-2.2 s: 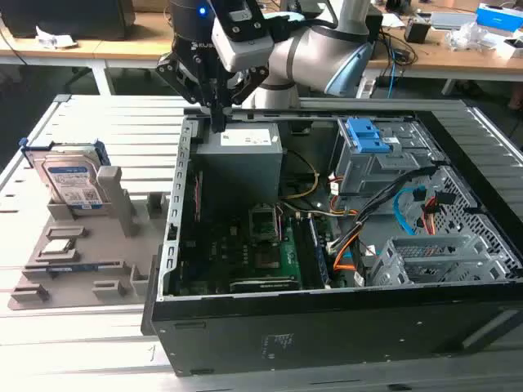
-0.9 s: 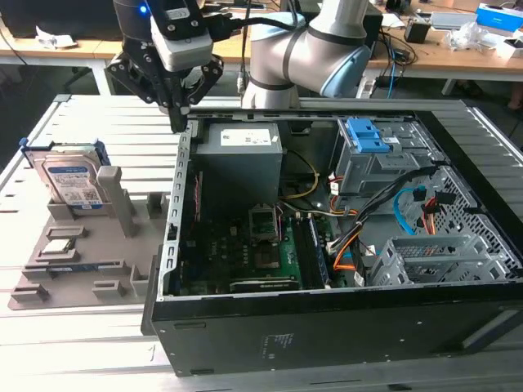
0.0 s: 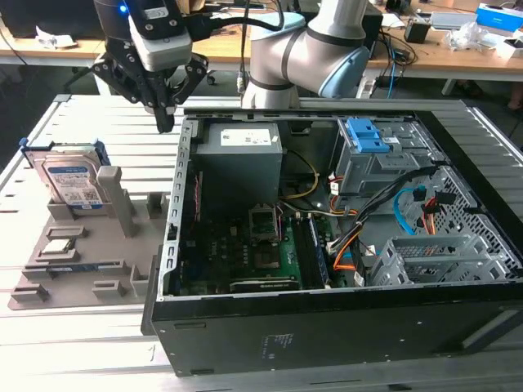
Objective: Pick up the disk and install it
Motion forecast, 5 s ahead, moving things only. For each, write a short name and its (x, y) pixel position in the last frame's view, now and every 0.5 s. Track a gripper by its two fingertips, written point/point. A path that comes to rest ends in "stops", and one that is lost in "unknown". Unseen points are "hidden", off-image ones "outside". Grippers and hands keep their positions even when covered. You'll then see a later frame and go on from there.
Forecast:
gripper: (176, 143)/(176, 143) (167, 144)/(167, 144) (156, 144)/(156, 144) (145, 145)/(144, 145) (137, 145)/(137, 145) (130, 146)/(129, 146) (121, 146)/(121, 146) (113, 147)/(113, 147) (105, 147)/(104, 147) (96, 148)/(96, 148) (87, 148)/(86, 148)

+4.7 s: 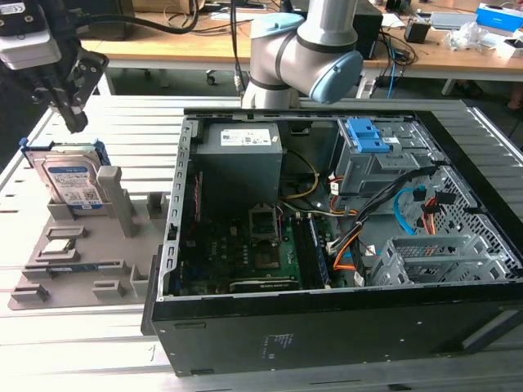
gripper: (93, 148)/(92, 148) (84, 148)/(83, 148) (77, 149)/(77, 149) (68, 149)/(68, 149) (61, 150)/(61, 150) (53, 150)/(53, 150) (47, 150)/(47, 150) (37, 151)/(36, 151) (28, 151)/(28, 152) stops

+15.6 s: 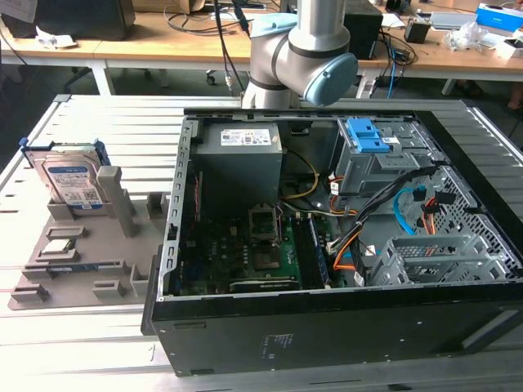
gripper: (15, 153)/(15, 154) (15, 153)/(15, 154) (19, 153)/(18, 154) (20, 153)/(20, 154) (25, 148)/(18, 159) (30, 139)/(13, 165) (32, 135)/(14, 163) (36, 132)/(18, 159) (41, 137)/(24, 164) (42, 139)/(25, 166) (43, 141)/(27, 168)

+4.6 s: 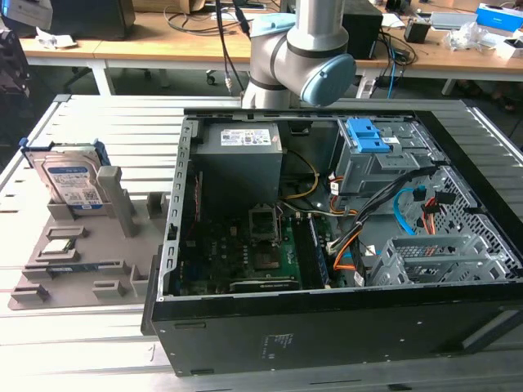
gripper: (42, 139)/(26, 166) (43, 141)/(27, 168) (45, 144)/(29, 171) (47, 147)/(31, 174) (49, 149)/(34, 176) (55, 147)/(40, 173) (60, 148)/(46, 173) (62, 152)/(50, 178) (68, 157)/(57, 182) (74, 160)/(63, 185) (78, 165)/(68, 190)

